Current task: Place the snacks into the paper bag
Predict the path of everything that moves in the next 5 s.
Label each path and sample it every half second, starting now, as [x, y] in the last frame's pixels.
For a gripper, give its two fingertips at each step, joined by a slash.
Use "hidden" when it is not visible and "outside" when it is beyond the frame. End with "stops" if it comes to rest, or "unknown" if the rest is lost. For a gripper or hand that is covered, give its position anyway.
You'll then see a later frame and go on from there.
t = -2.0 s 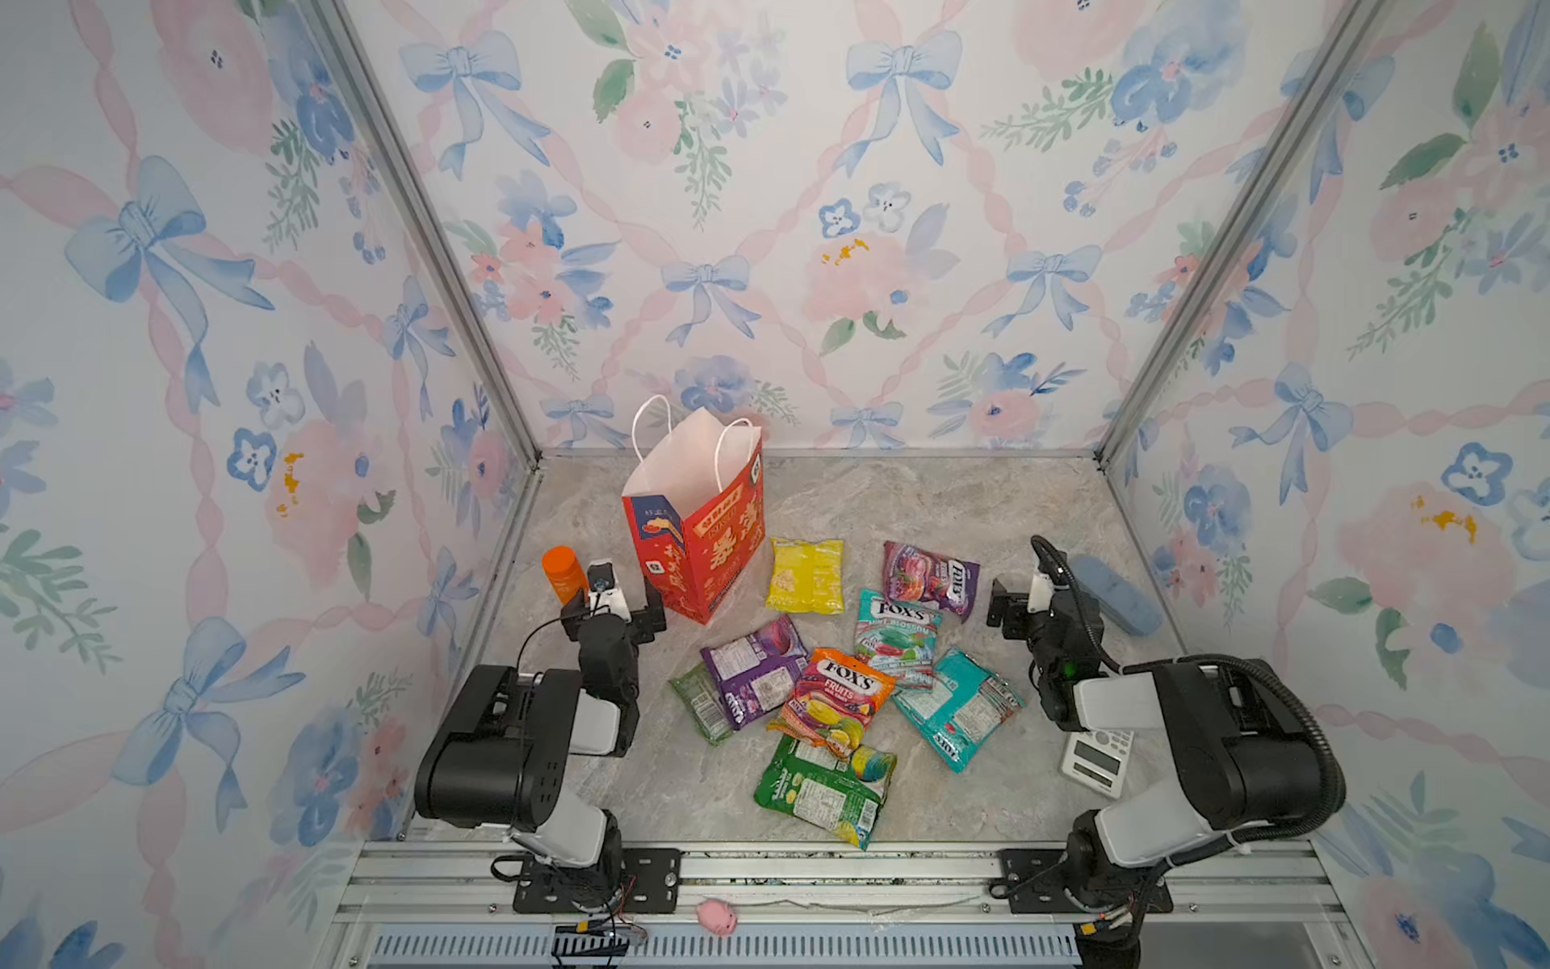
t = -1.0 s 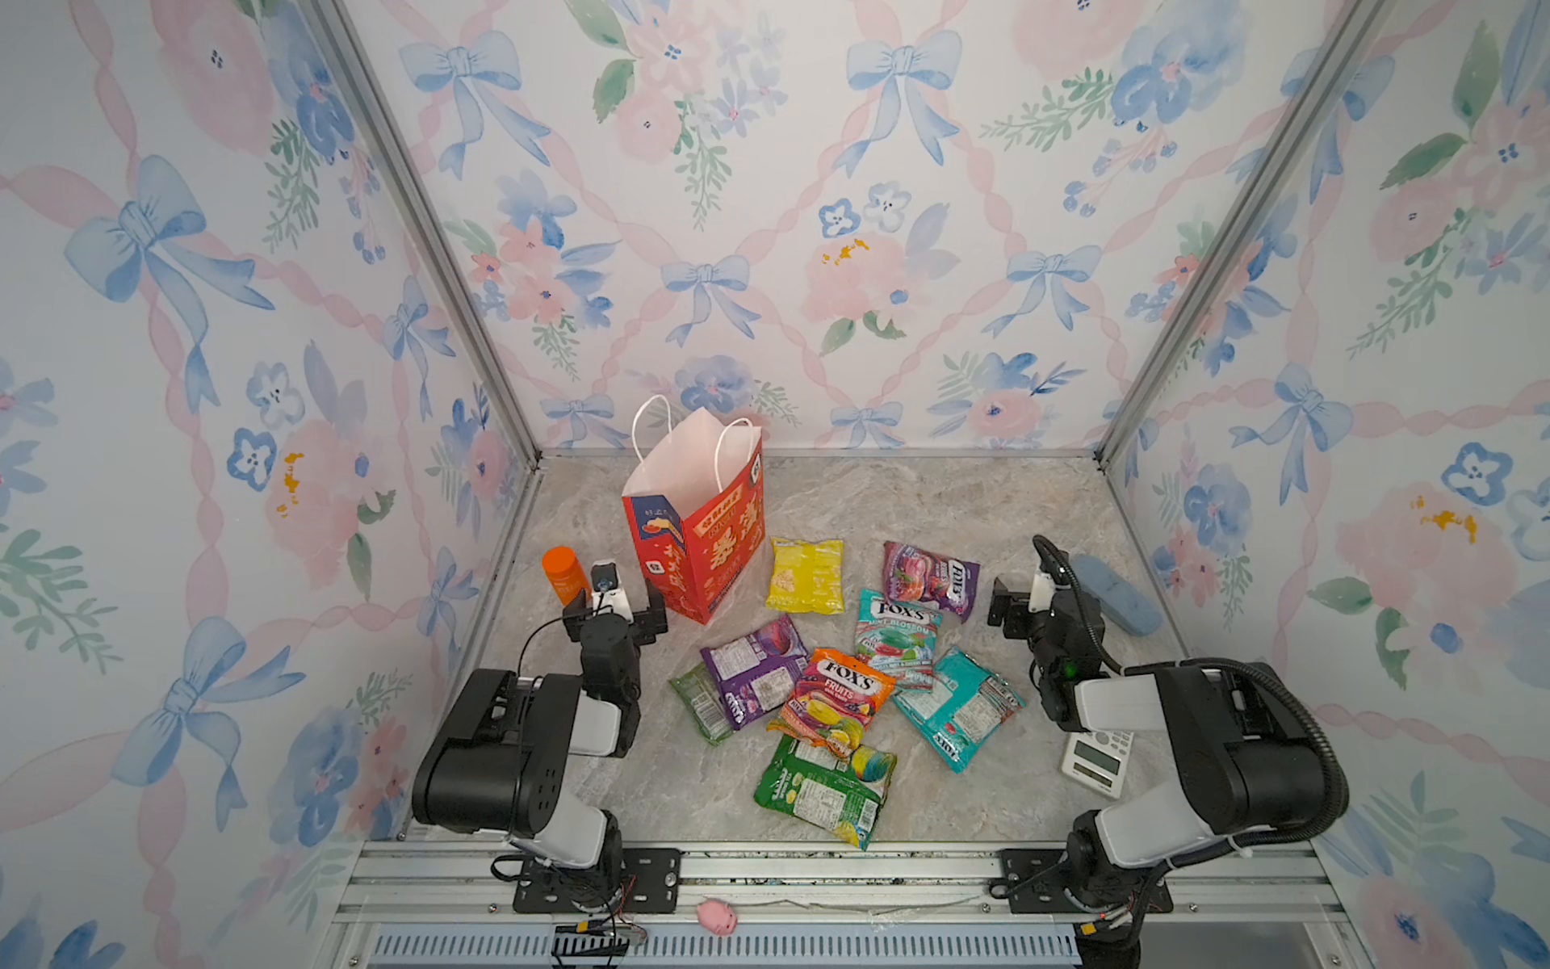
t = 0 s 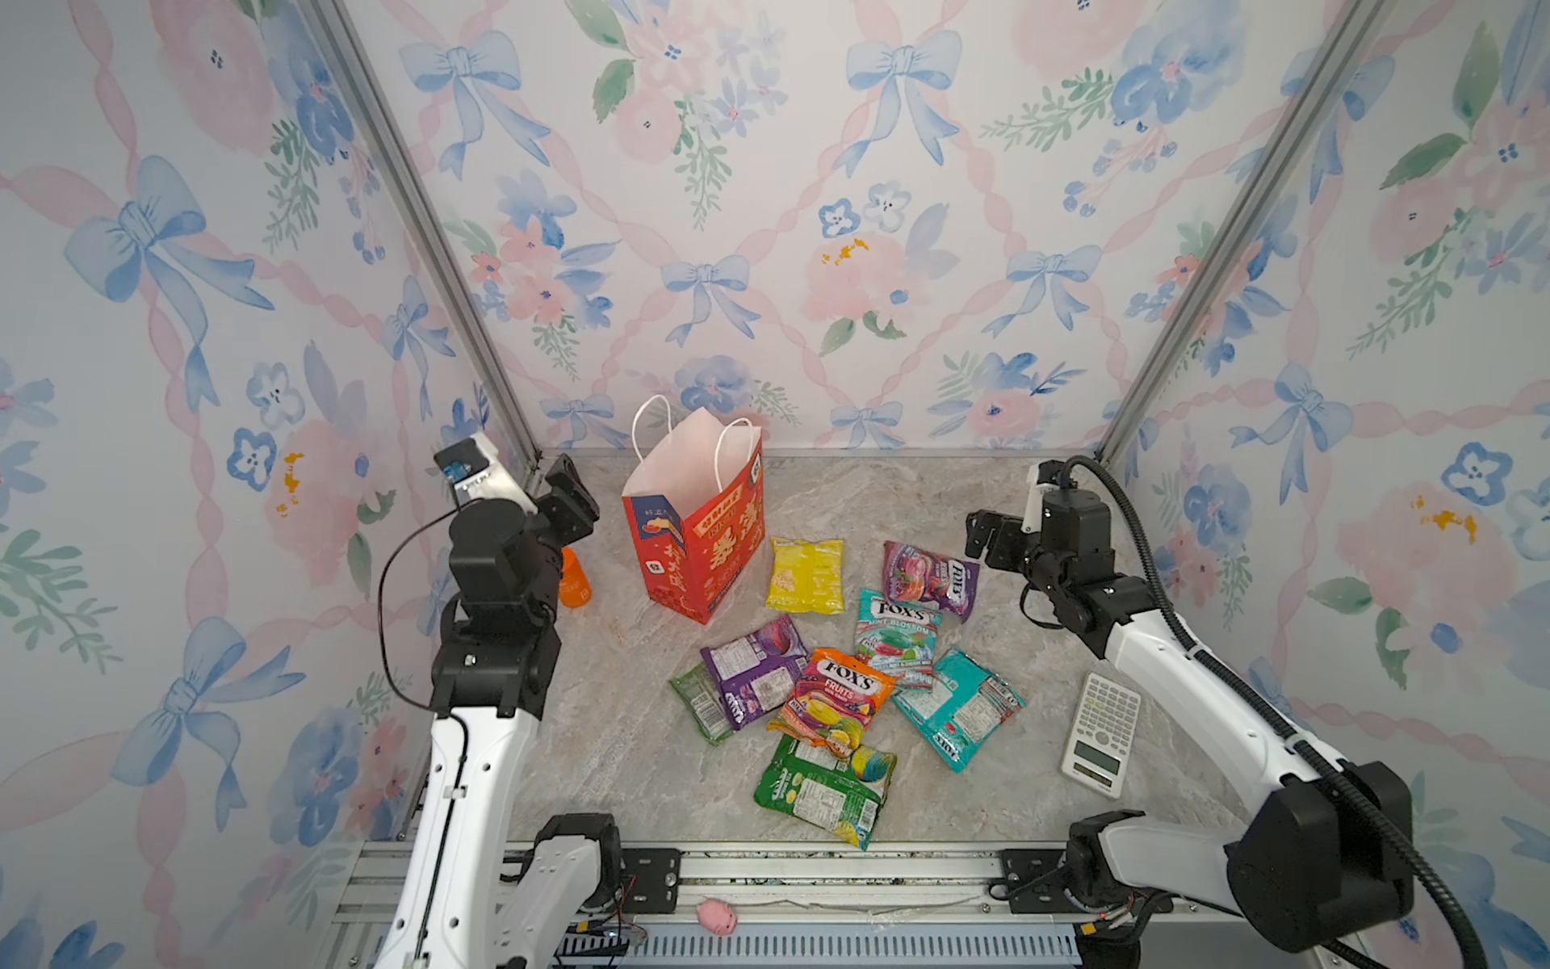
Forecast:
red paper bag: [695, 514] [695, 514] [695, 514] [695, 514] [702, 506] [685, 492] [693, 504] [669, 496] [670, 519] [675, 534] [680, 547]
purple snack packet: [756, 669] [756, 669] [756, 669] [756, 669] [756, 669] [756, 669] [756, 669] [758, 667] [801, 640] stops
pale green snack packet: [712, 698] [712, 698] [712, 698] [712, 698] [712, 698] [712, 698] [712, 698] [715, 695] [761, 661] stops
robot's left gripper: [519, 483]/[567, 460] [599, 462]/[633, 454] [619, 460]/[642, 456] [632, 468]/[648, 466] [651, 469]/[651, 469] [650, 460]/[650, 460] [649, 468]/[649, 468] [626, 464]/[626, 464] [630, 488]/[630, 488] [642, 501]/[642, 501] [647, 537]/[647, 537]
robot's right gripper: [969, 519]/[1027, 530] [943, 552]/[1001, 557] [938, 556]/[995, 560] [932, 562]/[989, 566] [919, 557]/[971, 559] [860, 609]/[904, 609] [778, 667]/[822, 647] [724, 711]/[759, 676] [771, 676]/[804, 652] [802, 638]/[841, 621] [881, 695]/[924, 699]

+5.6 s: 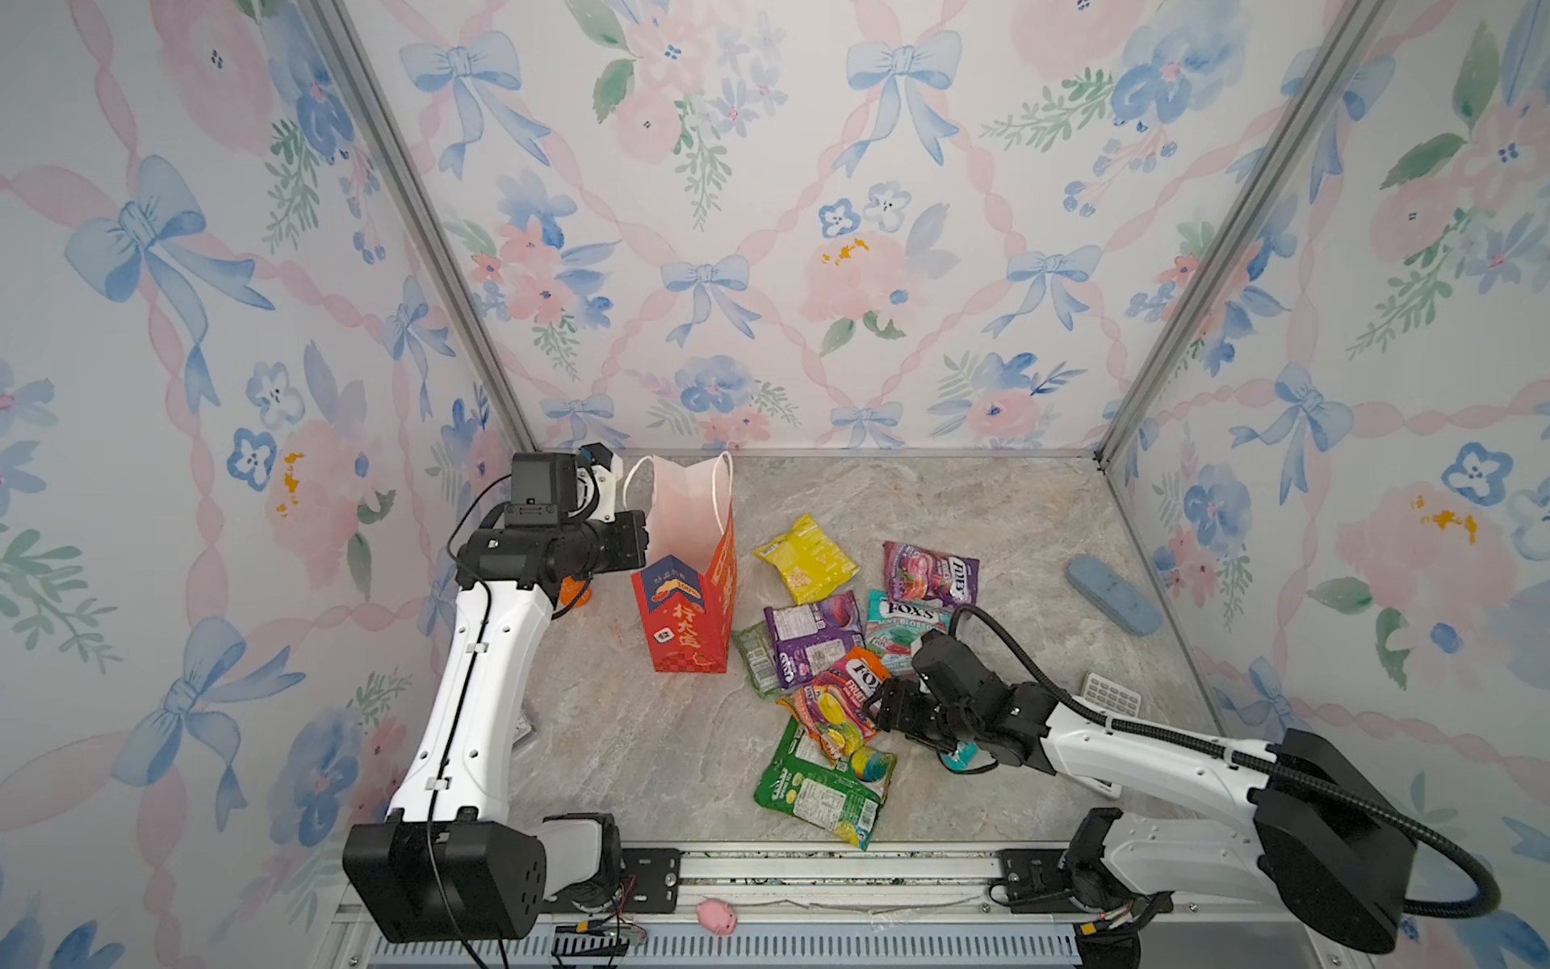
orange Fox's candy packet: [840, 700] [837, 688] [832, 643] [822, 540] [788, 436] [720, 416] [713, 462] [707, 470] [695, 487] [690, 492] [702, 574]
robot's right gripper: [864, 709]/[900, 724] [872, 702]/[879, 704] [858, 653]/[862, 654] [837, 533]/[841, 532] [813, 444]/[818, 443] [723, 421]/[728, 419] [726, 460]/[730, 458] [713, 464]/[717, 462] [696, 476]/[700, 475] [689, 480]/[693, 479] [673, 483]/[697, 477]

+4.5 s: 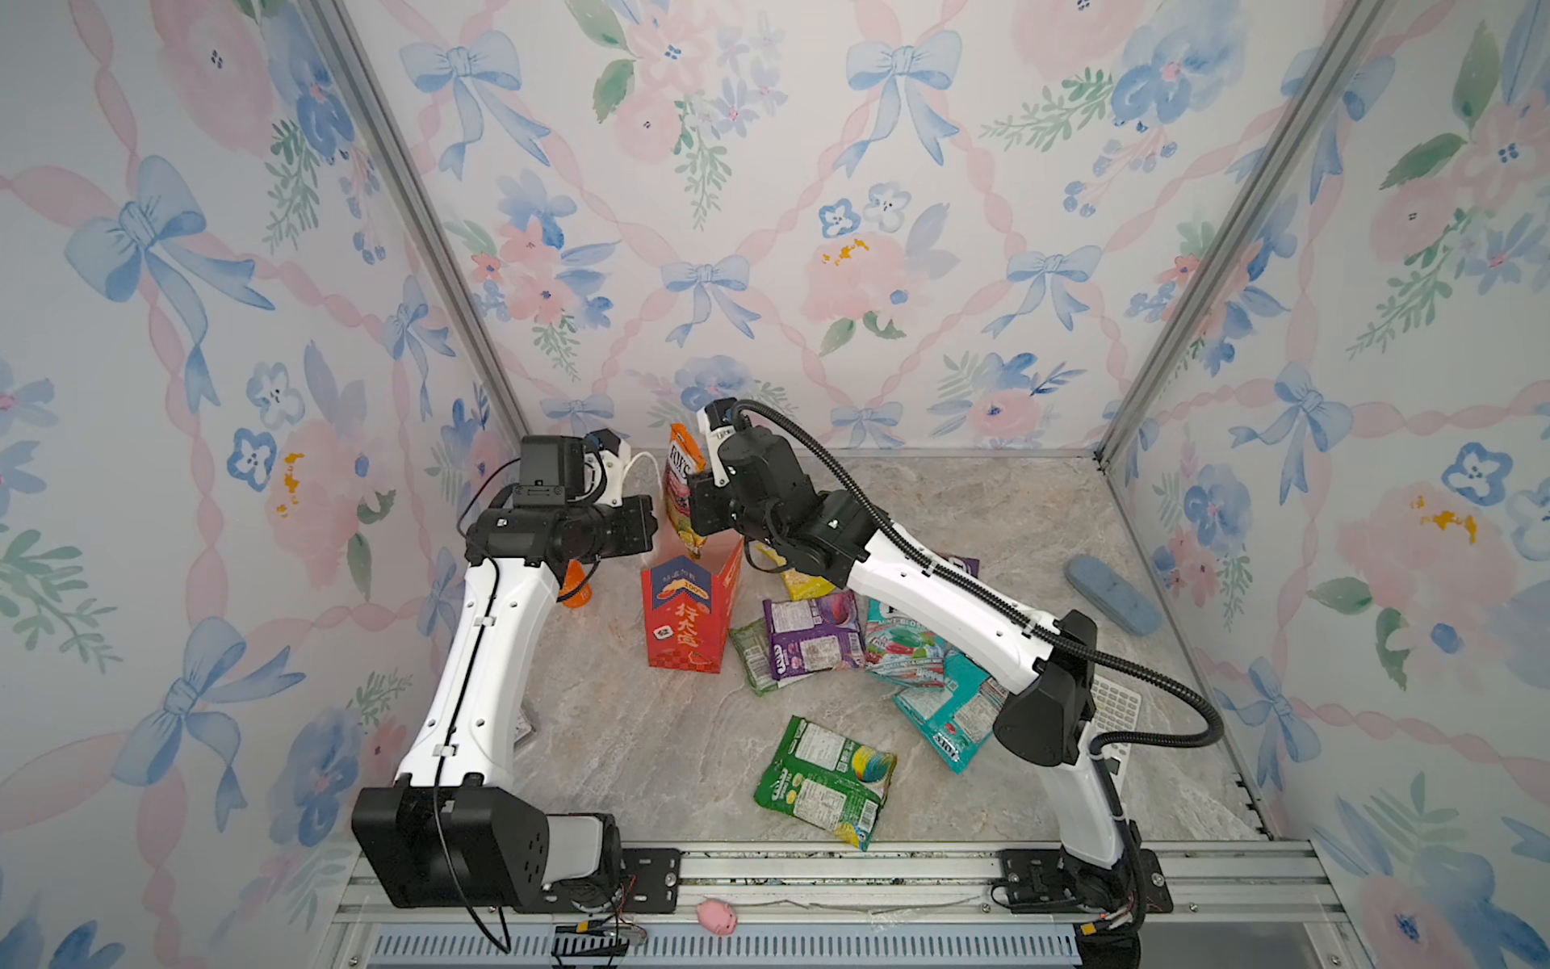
orange Fox's candy packet: [690, 492] [702, 574] stops
bright green snack packet: [826, 782] [826, 782] [826, 782] [826, 782] [826, 782] [826, 782] [824, 782] [819, 778] [821, 743] [829, 689] [842, 644]
robot's right gripper: [689, 480]/[693, 479] [673, 483]/[697, 477] [670, 461]/[698, 451] [768, 513]/[815, 494] [845, 684]/[900, 678] [878, 757]/[918, 761] [869, 776]/[896, 781] [860, 770]/[864, 771] [859, 727]/[861, 728] [858, 663]/[859, 663] [859, 622]/[860, 622]

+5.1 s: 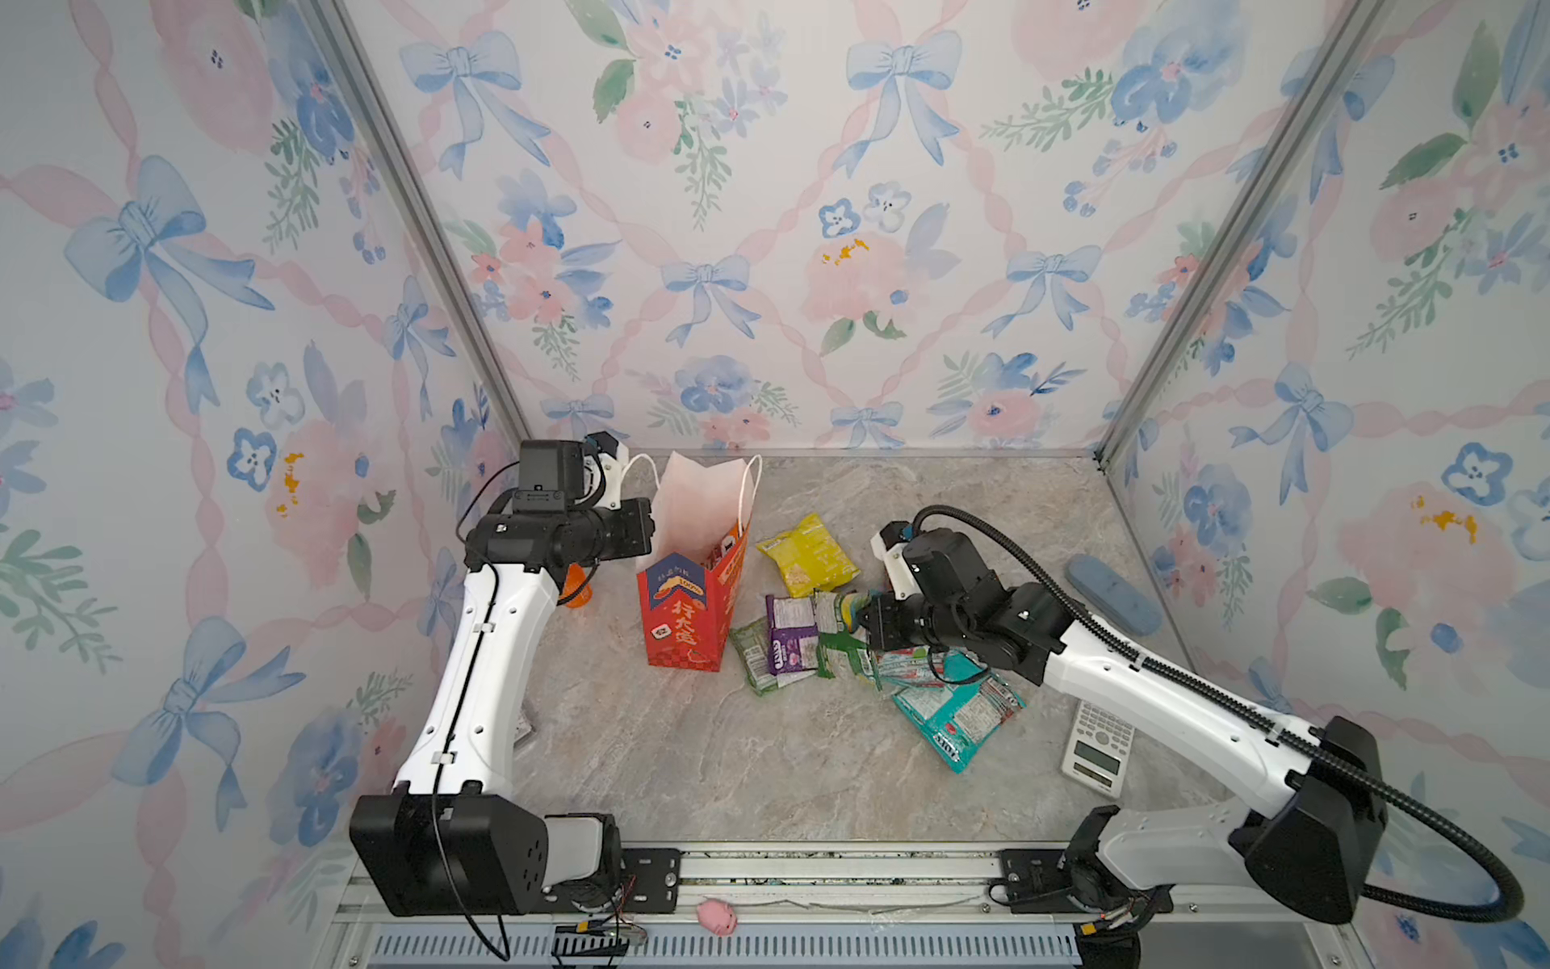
bright green snack packet: [845, 635] [840, 578] [834, 527] [826, 471] [805, 417] [743, 391] [714, 446] [709, 485] [695, 495] [682, 498] [688, 520]
robot's right gripper: [860, 616]/[861, 616] [858, 568]/[860, 568] [849, 524]/[850, 524] [839, 445]/[840, 444] [811, 384]/[813, 383] [743, 343]/[745, 342] [699, 405]/[701, 404] [709, 459]/[711, 458] [690, 463]/[692, 462] [673, 472]/[675, 472] [680, 485]/[682, 484]

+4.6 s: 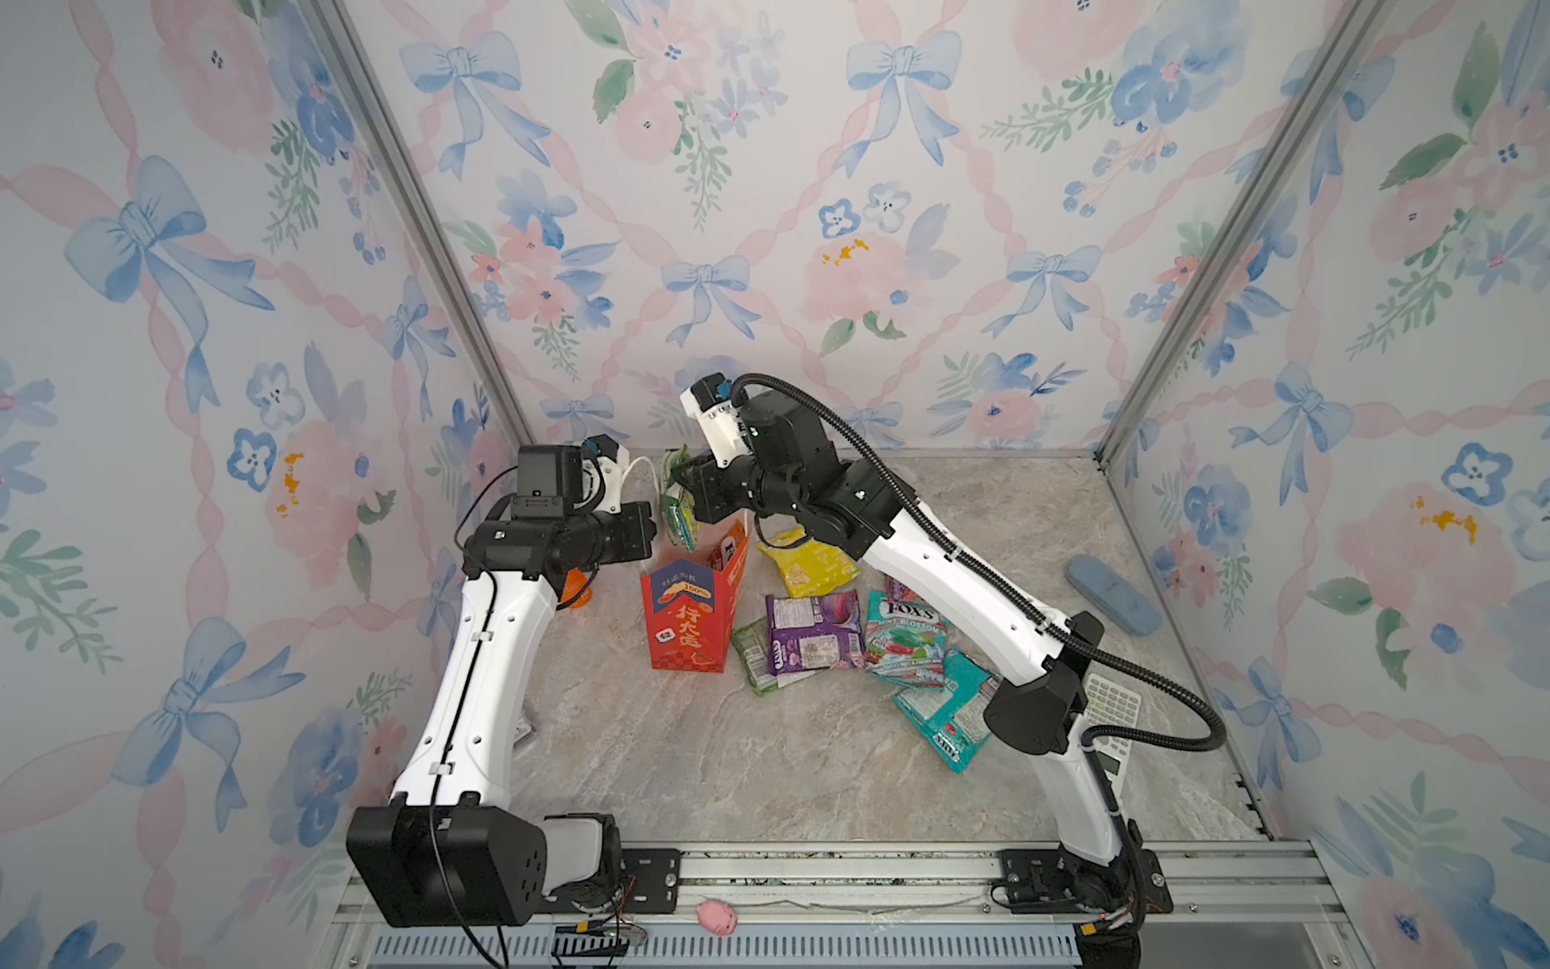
bright green snack packet: [681, 499] [690, 526] [693, 547] [694, 566] [695, 581] stops
robot's right gripper: [675, 470]/[677, 469] [684, 496]/[685, 495] [687, 502]/[689, 502] [694, 483]/[726, 470] [686, 496]/[720, 478] [777, 502]/[831, 476] [919, 620]/[981, 627] [973, 699]/[1014, 716] [974, 726]/[1006, 747] [972, 715]/[985, 725] [978, 713]/[980, 714]

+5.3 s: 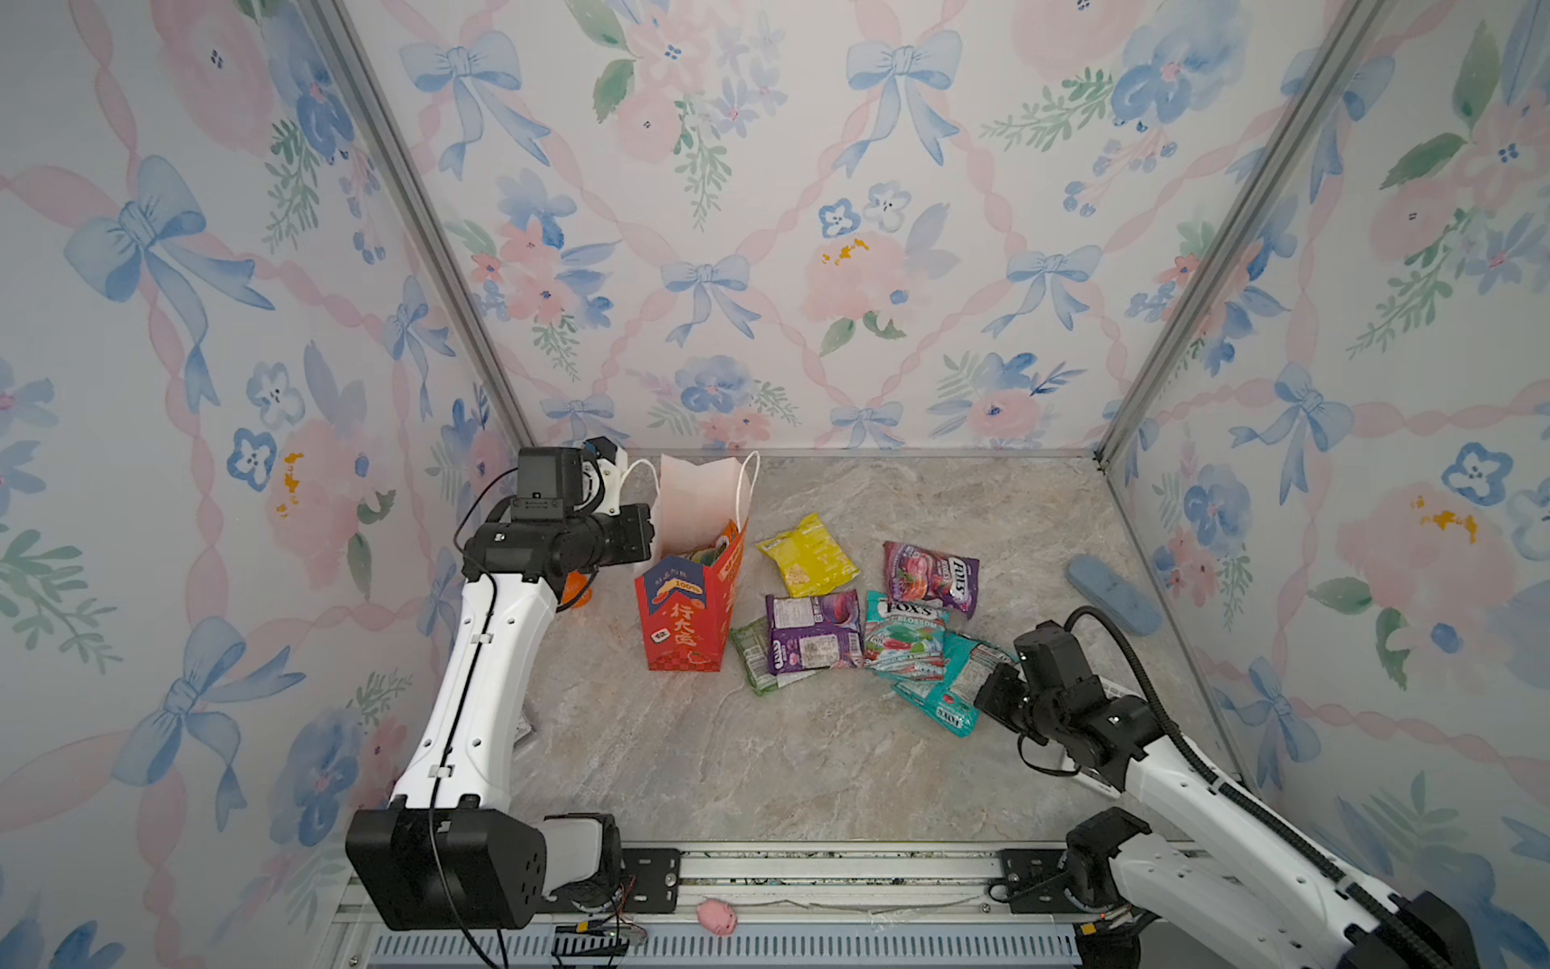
teal snack packet: [954, 681] [954, 649] [915, 629] [874, 610] [862, 622] [864, 627] [865, 627] [865, 627] [869, 607] [862, 544] [840, 492]
robot's right gripper: [982, 692]/[983, 693] [994, 634]/[995, 634] [942, 609]/[944, 609] [885, 585]/[886, 585] [878, 604]/[880, 604] [888, 617]/[908, 621] [895, 639]/[912, 650] [885, 635]/[897, 646] [889, 620]/[890, 620] [879, 546]/[880, 547] [829, 454]/[830, 454]

